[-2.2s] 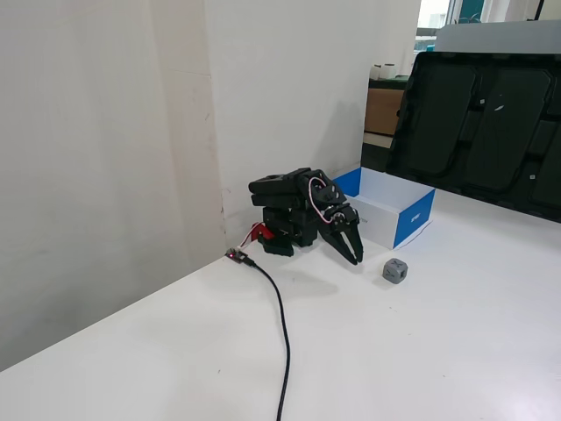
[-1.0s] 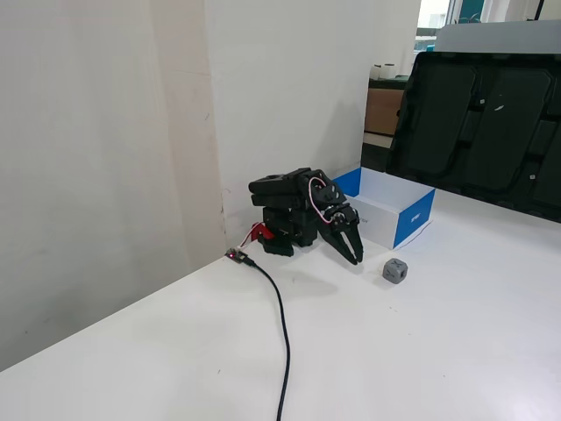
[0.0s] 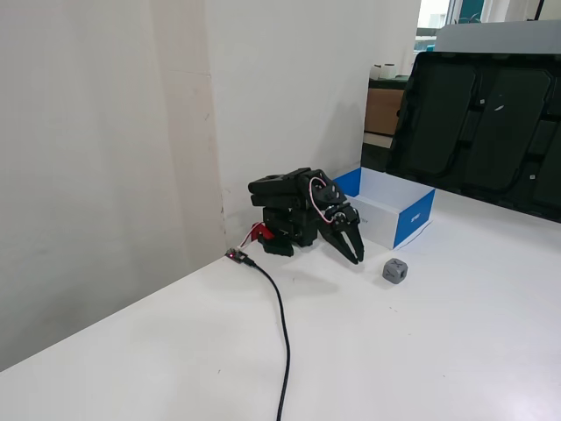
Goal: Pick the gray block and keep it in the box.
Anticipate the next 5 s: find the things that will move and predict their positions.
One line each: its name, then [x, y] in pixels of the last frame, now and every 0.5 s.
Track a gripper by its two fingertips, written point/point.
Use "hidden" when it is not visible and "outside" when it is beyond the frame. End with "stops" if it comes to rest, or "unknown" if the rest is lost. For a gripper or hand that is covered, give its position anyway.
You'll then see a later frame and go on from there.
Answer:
gripper: [359, 264]/[359, 264] [356, 265]/[356, 265] [361, 251]/[361, 251] [369, 239]/[369, 239] [377, 234]/[377, 234] [389, 235]/[404, 236] [393, 246]/[410, 252] [393, 254]/[409, 263] [391, 264]/[408, 275] [391, 272]/[408, 284] [396, 273]/[407, 281]

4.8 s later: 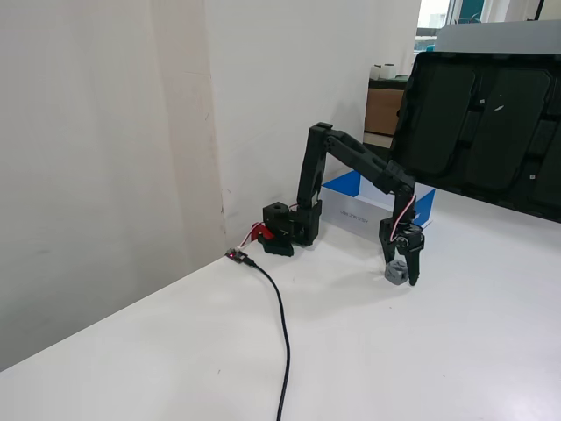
gray block: [397, 272] [402, 261] [410, 216] [398, 168] [388, 175] hidden hidden hidden hidden hidden hidden
gripper: [395, 272]/[412, 284] [397, 271]/[407, 278] [411, 227]/[424, 230] [391, 177]/[403, 174] [381, 183]/[391, 180] [380, 183]/[396, 179] [406, 196]/[414, 194] [396, 228]/[399, 227] [376, 260]/[376, 260] [368, 264]/[368, 264] [364, 263]/[364, 263]

